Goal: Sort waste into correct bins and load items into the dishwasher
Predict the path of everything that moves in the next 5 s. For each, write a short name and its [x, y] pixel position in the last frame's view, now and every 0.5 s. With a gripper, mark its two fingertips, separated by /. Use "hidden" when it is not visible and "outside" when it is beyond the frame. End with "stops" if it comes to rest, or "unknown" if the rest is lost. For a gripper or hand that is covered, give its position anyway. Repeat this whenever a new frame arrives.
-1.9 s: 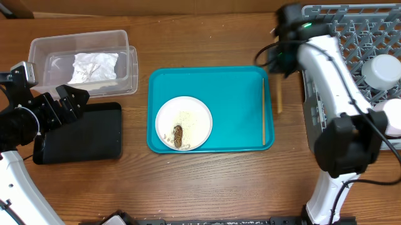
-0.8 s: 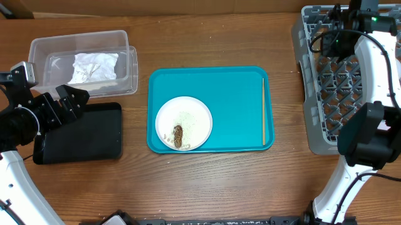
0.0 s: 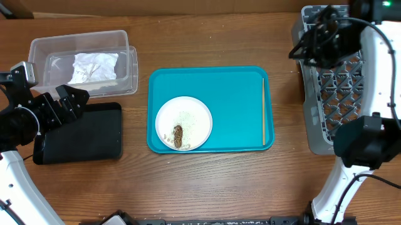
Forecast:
wooden chopstick: [263, 112] [263, 112] [261, 112] [275, 98] [311, 65] [339, 39] [332, 42] hidden hidden hidden hidden
robot's right gripper: [286, 60]/[300, 65] [253, 101]/[269, 103] [251, 108]/[267, 109] [258, 108]/[259, 109] [283, 58]/[283, 58] [348, 24]/[348, 24] [332, 40]/[333, 40] [300, 41]/[329, 41] [272, 39]/[289, 52] [236, 70]/[262, 81] [299, 56]/[328, 74]

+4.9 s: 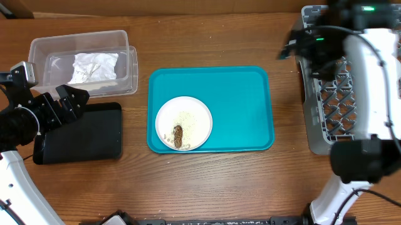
robot's left gripper: [58, 106]/[88, 93] [58, 106]/[88, 93] [58, 106]/[88, 93] [79, 114]/[98, 91] [131, 103]/[156, 96] [185, 118]/[220, 120] [204, 114]/[225, 115] [206, 117]/[220, 117] [209, 119]/[222, 119] stops
robot's right gripper: [283, 59]/[312, 75] [318, 53]/[346, 74] stops

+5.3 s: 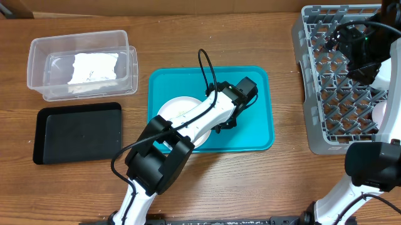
white round plate: [184, 123] [184, 123] [181, 125] [170, 123] [148, 114] [111, 112] [98, 111] [96, 113] [99, 111] [89, 111] [83, 109]
brown food scrap: hidden hidden hidden hidden hidden [105, 126] hidden [91, 130] [96, 129] [78, 135] [68, 139]
white rice: [185, 128] [185, 128] [183, 129] [180, 131] hidden hidden [99, 118] [93, 123] [95, 123] [82, 129] [77, 131]
robot's left gripper: [207, 123]/[218, 123] [209, 124]/[217, 123] [207, 126]/[207, 126] [206, 122]/[206, 122] [178, 109]/[178, 109] [138, 100]/[138, 99] [120, 91]/[120, 91] [111, 88]/[111, 88] [107, 83]/[107, 83] [82, 85]/[82, 85] [73, 81]/[73, 81]

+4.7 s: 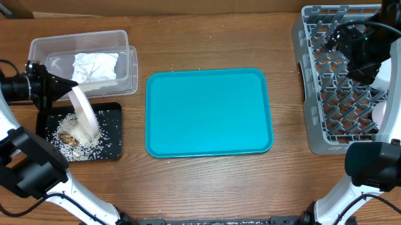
white round plate: [85, 111] [82, 108] [81, 105] [85, 106] [89, 108] [118, 106] [148, 105] [174, 104] [185, 108] [183, 114] [183, 114]
robot's left gripper: [77, 84]/[77, 84] [72, 80]/[72, 80] [67, 82]/[67, 82] [77, 92]/[77, 91] [78, 88]/[78, 88] [78, 87]/[78, 87] [140, 88]/[140, 88] [208, 94]/[208, 94] [211, 109]/[214, 109] [189, 94]/[210, 93] [128, 72]/[160, 58]

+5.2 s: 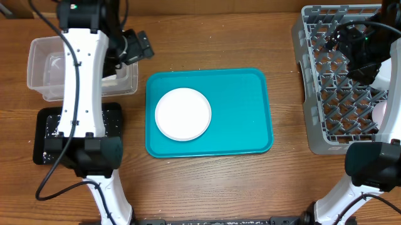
white round plate: [183, 114] [183, 114] [183, 114] [183, 114] [183, 114] [183, 114] [183, 114] [183, 114] [180, 114] [230, 81] [323, 29]
robot's left gripper: [118, 73]/[149, 58] [73, 97]/[103, 74] [37, 130]/[61, 98] [39, 139]/[61, 106] stops
robot's right gripper: [319, 53]/[347, 74] [319, 53]/[347, 75] [319, 53]/[347, 74] [319, 53]/[347, 75] [319, 53]/[347, 74] [281, 39]/[303, 59] [212, 100]/[240, 103] [204, 117]/[221, 119] [202, 126]/[208, 126] [260, 86]/[260, 86] [365, 40]/[365, 40]

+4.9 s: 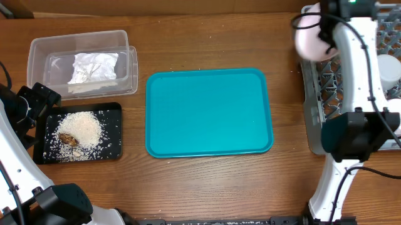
white round plate: [318, 32] [342, 17] [325, 33] [323, 29] stops
robot's right gripper: [352, 44]/[352, 44] [373, 29]/[373, 29] [344, 38]/[349, 40] [316, 17]/[348, 33] [298, 48]/[336, 63] [269, 90]/[309, 95] [278, 114]/[314, 122] [272, 119]/[305, 129] [274, 120]/[307, 129] [278, 135]/[312, 143] [278, 139]/[311, 147]

